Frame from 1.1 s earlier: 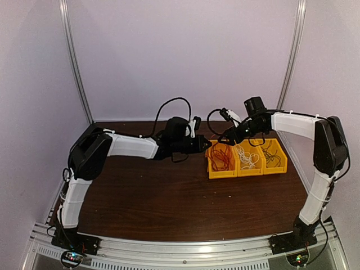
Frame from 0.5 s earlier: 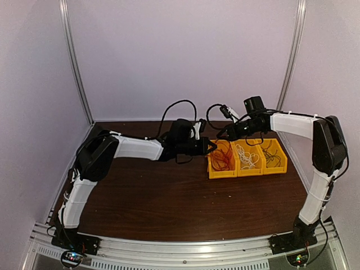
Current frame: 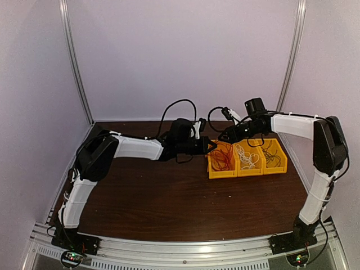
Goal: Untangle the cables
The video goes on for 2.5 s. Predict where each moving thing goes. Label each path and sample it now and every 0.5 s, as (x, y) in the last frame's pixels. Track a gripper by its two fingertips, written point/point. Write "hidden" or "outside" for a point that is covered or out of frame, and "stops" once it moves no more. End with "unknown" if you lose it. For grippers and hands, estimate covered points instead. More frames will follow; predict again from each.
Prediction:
robot's left gripper: (216, 147)/(216, 147) (216, 147)/(216, 147) (217, 147)/(217, 147) (194, 141)/(205, 141) (167, 148)/(178, 147) (159, 142)/(172, 141)
robot's right gripper: (219, 139)/(223, 137) (220, 139)/(222, 138) (220, 136)/(221, 136) (223, 138)/(223, 138) (216, 153)/(216, 153) (218, 147)/(224, 140)

